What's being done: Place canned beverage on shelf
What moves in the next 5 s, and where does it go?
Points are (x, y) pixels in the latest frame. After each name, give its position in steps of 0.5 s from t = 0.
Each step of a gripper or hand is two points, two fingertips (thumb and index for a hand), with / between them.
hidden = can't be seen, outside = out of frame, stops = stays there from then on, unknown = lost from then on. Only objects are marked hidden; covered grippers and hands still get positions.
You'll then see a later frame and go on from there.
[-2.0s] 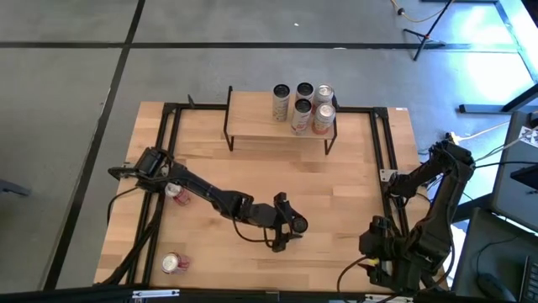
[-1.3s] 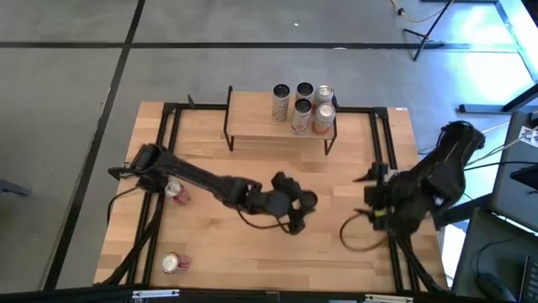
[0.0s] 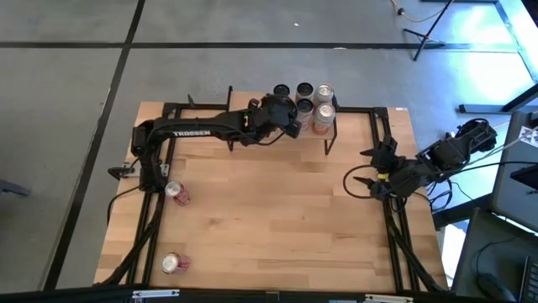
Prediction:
red soda can: (177, 193) (177, 193) (177, 193) (177, 193) (177, 193) (177, 193) (177, 193) (177, 193) (182, 198) (196, 194) (208, 193)
robot's left gripper: (281, 106)/(292, 112) (280, 104)/(297, 113) (282, 99)/(297, 114) (230, 166)/(244, 182) (194, 179)/(210, 191) (176, 179)/(192, 192) (173, 178)/(181, 196) (171, 183)/(176, 200) (171, 194)/(180, 205) (184, 189)/(199, 193) (198, 194)/(213, 197)
robot's right gripper: (354, 177)/(360, 155) (354, 178)/(360, 156) (354, 183)/(359, 161) (348, 193)/(351, 170) (344, 197)/(346, 174) (341, 190)/(347, 167) stops

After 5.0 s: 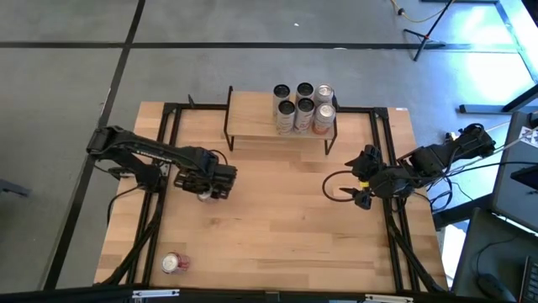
red soda can: (208, 193) (207, 192) (207, 192) (207, 192) (207, 192) hidden hidden hidden (262, 145) (261, 128) (259, 112)
robot's left gripper: (198, 194)/(213, 197) (195, 190)/(213, 197) (199, 179)/(210, 194) (203, 179)/(209, 197) (203, 181)/(208, 195) (210, 182)/(214, 196) (238, 160)/(239, 176) (255, 148)/(255, 166) (263, 131)/(266, 150) (250, 103)/(257, 119) (259, 101)/(263, 115)
robot's right gripper: (340, 188)/(345, 166) (341, 190)/(344, 167) (342, 194)/(345, 171) (341, 194)/(345, 172) (336, 193)/(341, 171) (332, 190)/(337, 169) (295, 184)/(303, 165) (280, 163)/(281, 158) (280, 160)/(281, 158) (310, 146)/(310, 145) (309, 151)/(309, 151)

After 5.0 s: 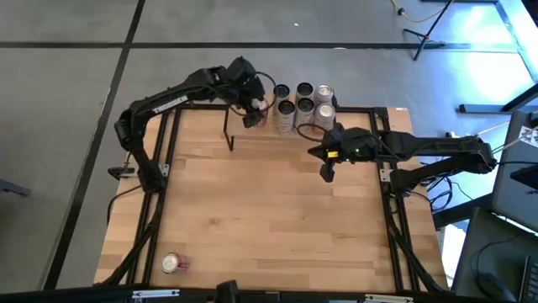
hand on the left: outside (224, 299)/(219, 291) (221, 296)/(216, 289) (202, 301)/(198, 297) outside outside outside outside outside outside outside
robot's left gripper: (259, 101)/(263, 115) (263, 101)/(267, 115) (260, 101)/(266, 117) (251, 90)/(259, 107) (233, 96)/(239, 115) (219, 154)/(221, 175) (206, 192)/(211, 211) (177, 224)/(189, 240) (168, 240)/(181, 256) (160, 250)/(174, 267) (166, 256)/(176, 275)
robot's right gripper: (309, 151)/(309, 151) (309, 150)/(309, 150) (311, 149)/(311, 149) (310, 147)/(310, 147) (308, 140)/(308, 140) (304, 147)/(305, 146) (301, 160)/(304, 151) (302, 181)/(303, 168) (303, 186)/(303, 173) stops

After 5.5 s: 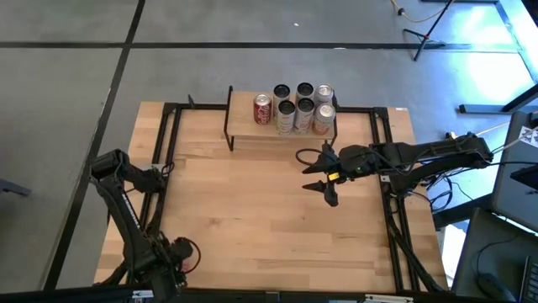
red soda can: (176, 263) (206, 233) (236, 203) (266, 173) (263, 138) (262, 121) stops
robot's left gripper: (169, 255)/(178, 275) (179, 251)/(187, 264) (236, 198)/(242, 212) (262, 157)/(266, 172) (261, 120)/(265, 135) (265, 108)/(267, 121) (266, 105)/(267, 118) (265, 105)/(267, 120) (261, 96)/(263, 116) (246, 132)/(245, 154) (232, 158)/(232, 177)
robot's right gripper: (302, 186)/(303, 173) (304, 187)/(304, 174) (295, 183)/(295, 178) (280, 175)/(280, 174) (287, 156)/(287, 156) (293, 155)/(293, 155) (293, 152)/(293, 152) (293, 152)/(293, 152) (293, 154)/(295, 150) (304, 158)/(304, 157) (322, 167)/(322, 167)

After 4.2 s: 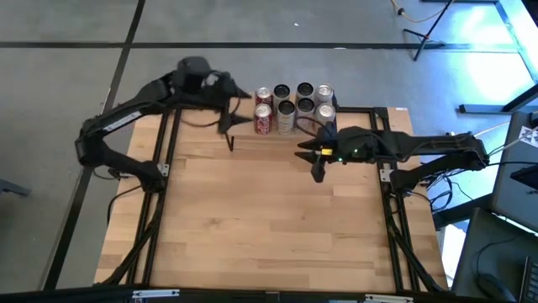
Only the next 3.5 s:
robot's left gripper: (253, 99)/(254, 119) (238, 143)/(238, 164) (233, 159)/(232, 179) (228, 166)/(224, 187) (218, 169)/(213, 189) (216, 172)/(209, 192) (214, 165)/(210, 185) (214, 165)/(210, 185)
robot's right gripper: (295, 154)/(298, 147) (310, 165)/(310, 164) (324, 174)/(324, 173) (331, 181)/(331, 181) (338, 183)/(338, 182) (337, 194)/(336, 193) (338, 184)/(338, 183) (354, 211)/(353, 210)

